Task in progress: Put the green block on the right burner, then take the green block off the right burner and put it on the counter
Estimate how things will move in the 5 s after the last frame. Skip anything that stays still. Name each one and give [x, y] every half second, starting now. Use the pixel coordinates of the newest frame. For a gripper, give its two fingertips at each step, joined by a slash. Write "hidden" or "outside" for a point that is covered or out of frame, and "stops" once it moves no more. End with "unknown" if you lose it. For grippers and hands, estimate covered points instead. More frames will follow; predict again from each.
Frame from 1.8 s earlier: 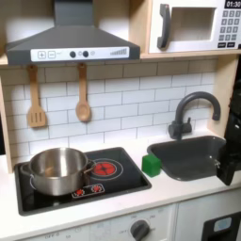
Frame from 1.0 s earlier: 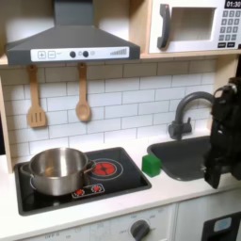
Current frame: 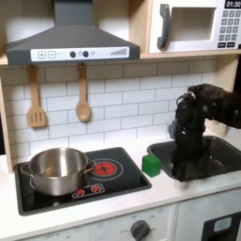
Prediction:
green block: [151, 165] [151, 165] [151, 165] [151, 165] [151, 165] [151, 165] [151, 166] [151, 166] [150, 158] [138, 157] [127, 161]
gripper: [180, 179]/[196, 170] [167, 172]/[182, 165] [157, 170]/[172, 163] [150, 167]/[165, 161] [147, 169]/[162, 163] [142, 174]/[156, 168] [143, 172]/[151, 169] [143, 172]/[151, 169] [143, 162]/[151, 158] [131, 162]/[139, 158] [118, 166]/[126, 163]

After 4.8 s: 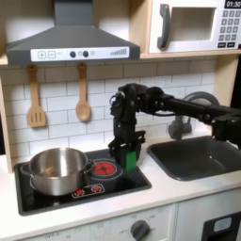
green block: [128, 160] [126, 162] [123, 164] [121, 166] stops
gripper: [121, 165]/[129, 161] [115, 167]/[123, 164] [114, 172]/[122, 169] [111, 177]/[125, 170] [111, 169]/[127, 162] [117, 155]/[133, 148] [127, 155]/[144, 148] [143, 158]/[160, 151] [155, 165]/[172, 159] [164, 173]/[182, 165] [193, 184]/[212, 175]

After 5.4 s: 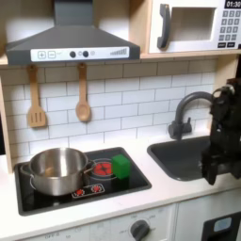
gripper: [209, 181]/[231, 175] [213, 183]/[235, 177] [214, 185]/[235, 179] [220, 185]/[225, 183] [202, 173]/[202, 173] [184, 153]/[184, 153] [174, 142]/[174, 142] [157, 134]/[157, 134] [139, 128]/[139, 128] [125, 116]/[125, 116] [114, 103]/[114, 103]

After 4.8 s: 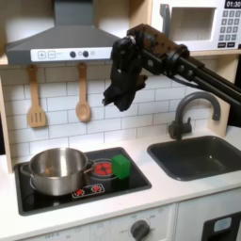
gripper: [120, 107]/[120, 107] [107, 96]/[107, 96] [104, 87]/[104, 87] [96, 86]/[96, 86] [93, 89]/[93, 89] [94, 87]/[94, 87] [97, 75]/[97, 75] [93, 73]/[93, 73] [89, 72]/[89, 72] [92, 67]/[92, 67] [94, 60]/[94, 60]

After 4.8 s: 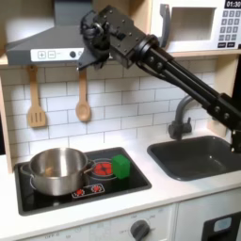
gripper: [93, 63]/[93, 63] [90, 60]/[90, 60] [82, 63]/[82, 63] [81, 63]/[81, 63] [84, 67]/[84, 67] [102, 73]/[102, 73] [113, 100]/[113, 100] [115, 133]/[115, 133] [125, 148]/[125, 148] [130, 153]/[130, 153] [131, 157]/[131, 157]

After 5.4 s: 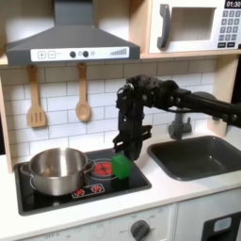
green block: [121, 167] [121, 167] [121, 167] [121, 167] [121, 167] [122, 167] [122, 167] [122, 166] [124, 166] [128, 165] [139, 162]
gripper: [129, 159]/[129, 159] [126, 161]/[133, 156] [120, 160]/[135, 151] [117, 162]/[131, 153] [114, 165]/[128, 156] [115, 166]/[128, 157] [115, 170]/[128, 161] [114, 172]/[126, 164] [116, 170]/[122, 166] [121, 168]/[128, 164] [131, 166]/[138, 162]

